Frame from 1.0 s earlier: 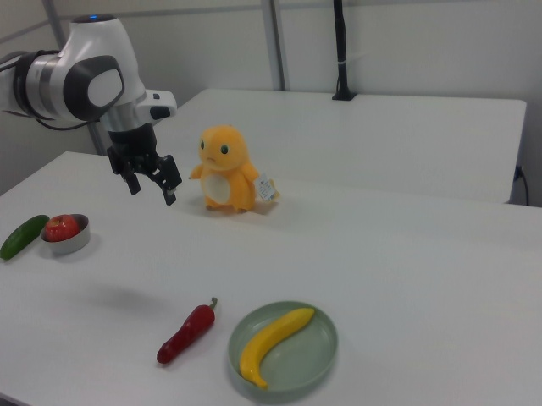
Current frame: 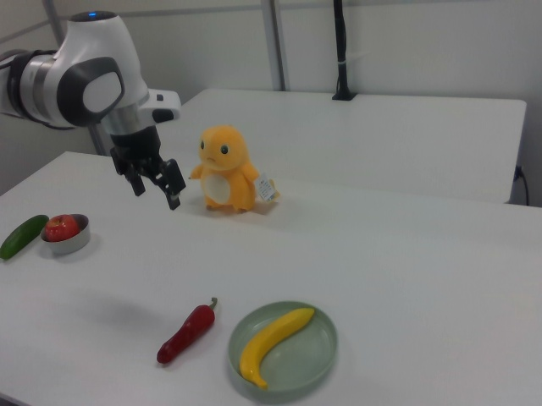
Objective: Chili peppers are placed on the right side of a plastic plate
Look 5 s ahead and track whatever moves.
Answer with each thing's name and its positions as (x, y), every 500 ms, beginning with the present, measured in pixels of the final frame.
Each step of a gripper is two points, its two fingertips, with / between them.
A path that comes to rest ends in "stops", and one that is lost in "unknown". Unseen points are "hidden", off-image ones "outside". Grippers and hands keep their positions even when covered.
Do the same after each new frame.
red chili pepper: (188, 333) (188, 333) (188, 333) (190, 334) (191, 336) (228, 321) (268, 305) (305, 312) (340, 348) (356, 365) (356, 364)
gripper: (176, 205)/(144, 193) (179, 255)/(147, 240) (201, 308)/(171, 290) (211, 338)/(182, 320) (214, 338)/(200, 329) (221, 315)/(207, 308) (273, 264)/(255, 259) (338, 314)/(316, 310) (371, 345)/(349, 340) (383, 346)/(337, 336) (380, 327)/(335, 315)

